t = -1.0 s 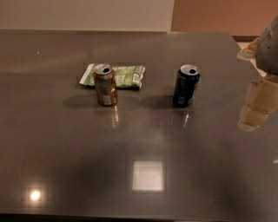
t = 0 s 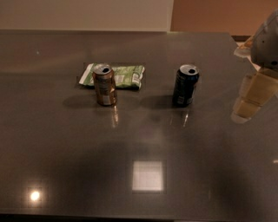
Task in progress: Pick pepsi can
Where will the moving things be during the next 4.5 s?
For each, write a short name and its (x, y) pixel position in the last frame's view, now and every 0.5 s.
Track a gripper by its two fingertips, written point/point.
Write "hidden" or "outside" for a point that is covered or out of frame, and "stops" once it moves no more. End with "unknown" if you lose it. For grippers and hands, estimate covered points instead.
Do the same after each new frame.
dark blue pepsi can: (186, 86) (186, 86) (186, 86) (186, 86) (186, 86) (186, 86) (186, 85) (186, 81) (185, 71) (188, 57)
robot gripper: (237, 121)/(235, 53) (222, 110)/(225, 51) (207, 99)/(214, 48) (195, 93)/(205, 48) (188, 95)/(198, 53) (185, 96)/(194, 58) (185, 92)/(190, 67) (185, 85)/(188, 68) (186, 75)/(189, 56) (191, 61)/(192, 40)

